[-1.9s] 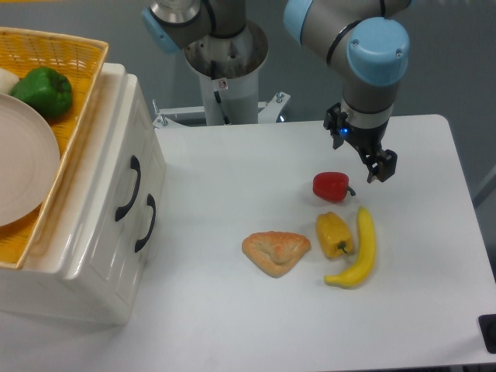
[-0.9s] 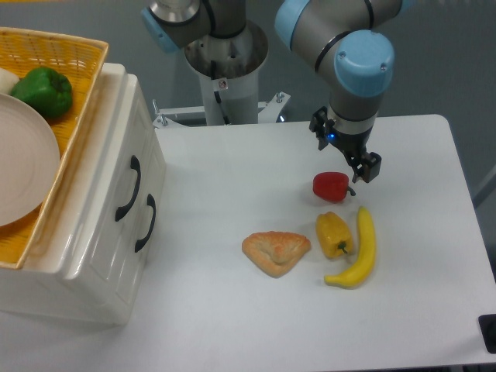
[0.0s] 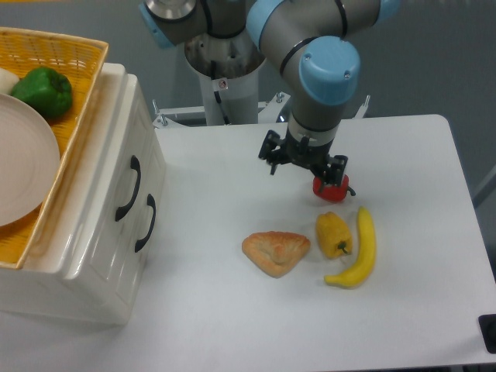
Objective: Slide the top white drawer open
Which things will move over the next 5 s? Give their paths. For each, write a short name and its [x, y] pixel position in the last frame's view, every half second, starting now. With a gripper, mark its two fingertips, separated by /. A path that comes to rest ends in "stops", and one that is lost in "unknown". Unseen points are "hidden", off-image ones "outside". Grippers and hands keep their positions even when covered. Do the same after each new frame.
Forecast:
gripper: [317, 187]/[273, 171] [285, 195]/[239, 187] [241, 202]/[194, 195] [210, 203]/[164, 194] [187, 201]/[140, 190] [178, 203]/[132, 190] [179, 205]/[134, 192] [179, 204]/[133, 191] [177, 204]/[132, 191] [178, 205]/[133, 192] [184, 206]/[139, 193]

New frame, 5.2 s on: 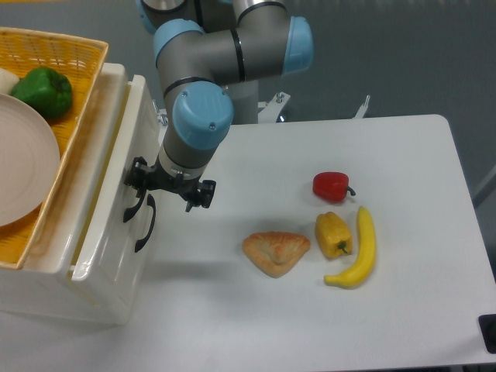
white drawer with black handle: [61, 191] [75, 193] [88, 194] [101, 195] [113, 196] [126, 197] [135, 199] stops
gripper: [186, 207]/[141, 194] [200, 207]/[155, 195] [217, 207]/[172, 195] [225, 208]/[180, 197] [239, 209]/[194, 196] [255, 208]/[210, 197] [261, 213]/[216, 202] [261, 213]/[216, 202] [262, 210]/[217, 199] [273, 206]/[228, 196] [309, 203]/[264, 188]

